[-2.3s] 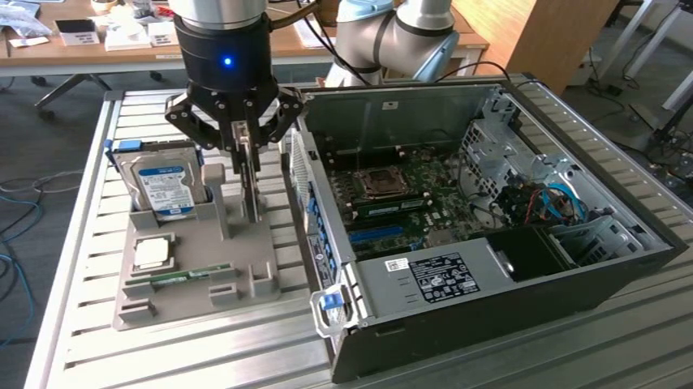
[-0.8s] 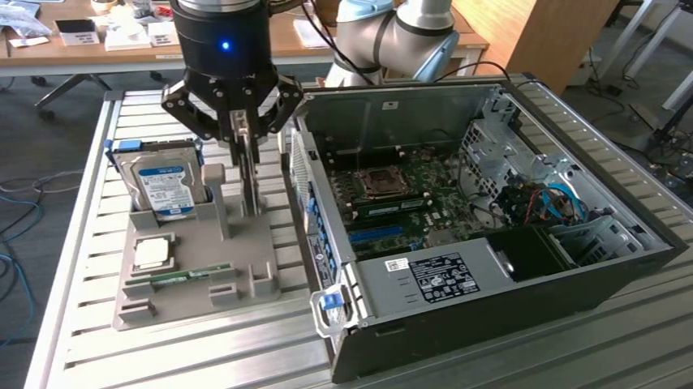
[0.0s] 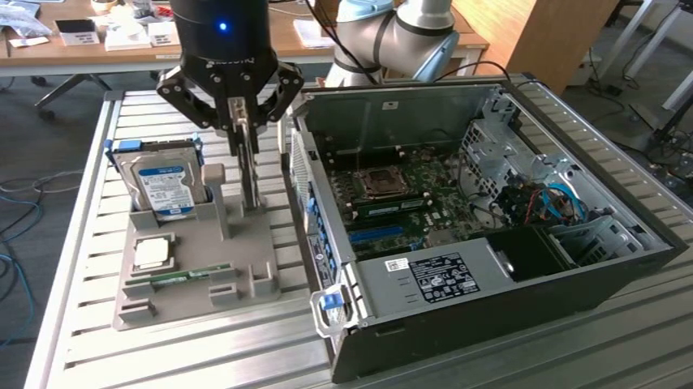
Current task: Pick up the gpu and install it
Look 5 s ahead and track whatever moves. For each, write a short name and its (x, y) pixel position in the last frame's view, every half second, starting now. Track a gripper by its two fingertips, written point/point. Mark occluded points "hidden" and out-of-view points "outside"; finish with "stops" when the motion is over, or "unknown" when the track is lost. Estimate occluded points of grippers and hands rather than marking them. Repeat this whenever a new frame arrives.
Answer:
graphics card: (245, 152) (245, 152) (245, 150) (244, 145) (243, 139) (242, 132) (241, 126) (240, 123) stops
gripper: (253, 151)/(238, 153) (253, 150)/(238, 152) (253, 150)/(238, 152) (252, 146)/(237, 147) (252, 140)/(236, 142) (251, 134)/(235, 136) (250, 129)/(234, 131) stops

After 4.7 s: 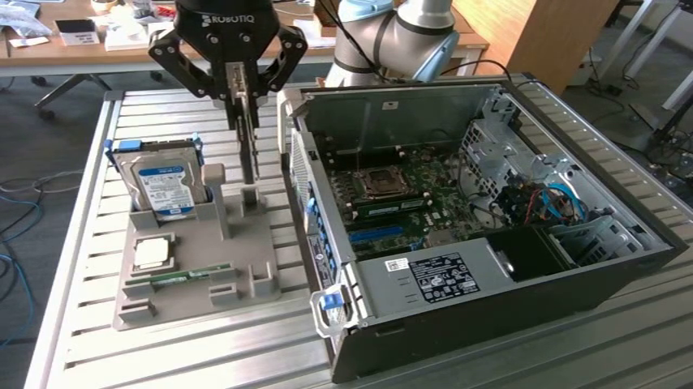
graphics card: (244, 122) (245, 122) (247, 122) (250, 122) (252, 121) (258, 121) (263, 120) (270, 120) (278, 119) (286, 118) (293, 118)
gripper: (252, 126)/(236, 128) (254, 126)/(237, 128) (255, 126)/(239, 127) (257, 126)/(241, 127) (260, 125)/(244, 127) (264, 125)/(248, 126) (270, 124)/(254, 126) (276, 123)/(260, 125) (284, 122)/(268, 124) (291, 121)/(275, 123) (298, 120)/(283, 122)

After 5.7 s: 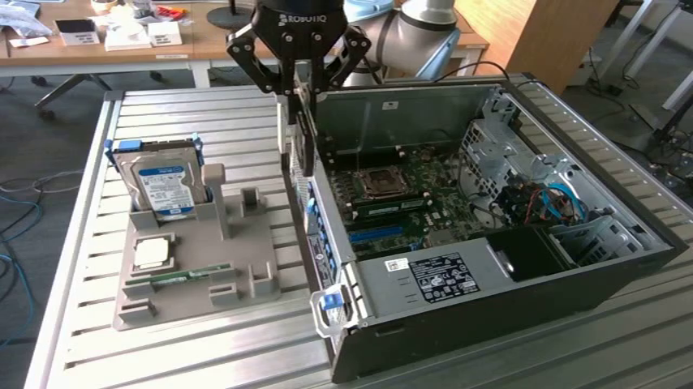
graphics card: (303, 117) (313, 116) (324, 115) (335, 115) (348, 114) (362, 113) (374, 112) (383, 111) (391, 111) (400, 110) (409, 109)
gripper: (308, 119)/(293, 121) (317, 118)/(301, 120) (326, 117)/(312, 119) (336, 116)/(322, 117) (345, 115)/(331, 116) (359, 113)/(345, 115) (376, 111)/(363, 112) (390, 109)/(376, 111) (400, 108)/(386, 110) (409, 107)/(395, 109) (417, 106)/(404, 108)

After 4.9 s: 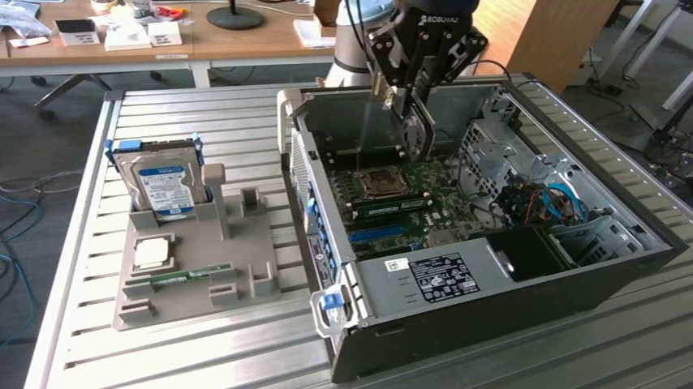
graphics card: (407, 109) (414, 108) (421, 108) (428, 107) (435, 105) (441, 105) (448, 104) (454, 104) (460, 103) (466, 103) (472, 102)
gripper: (415, 106)/(402, 108) (423, 105)/(410, 107) (431, 105)/(418, 106) (438, 104)/(426, 105) (445, 103)/(433, 104) (453, 102)/(440, 103) (460, 101)/(448, 102) (466, 100)/(454, 102) (473, 100)/(461, 101) (480, 99)/(468, 100) (486, 98)/(474, 99)

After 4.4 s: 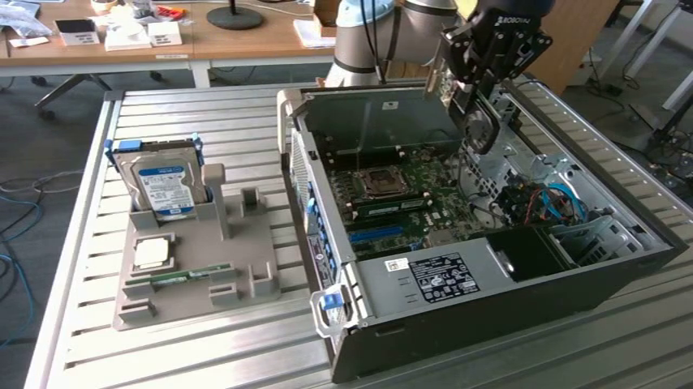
graphics card: (465, 103) (471, 102) (475, 102) (476, 102) (476, 102) (477, 101) (482, 101) (488, 100) (494, 99) (499, 98) (501, 98)
gripper: (478, 99)/(466, 100) (485, 98)/(473, 99) (488, 98)/(477, 99) (488, 98)/(477, 99) (488, 98)/(477, 99) (490, 98)/(479, 99) (496, 97)/(485, 98) (503, 96)/(491, 97) (509, 95)/(498, 96) (515, 94)/(504, 96) (516, 94)/(505, 95)

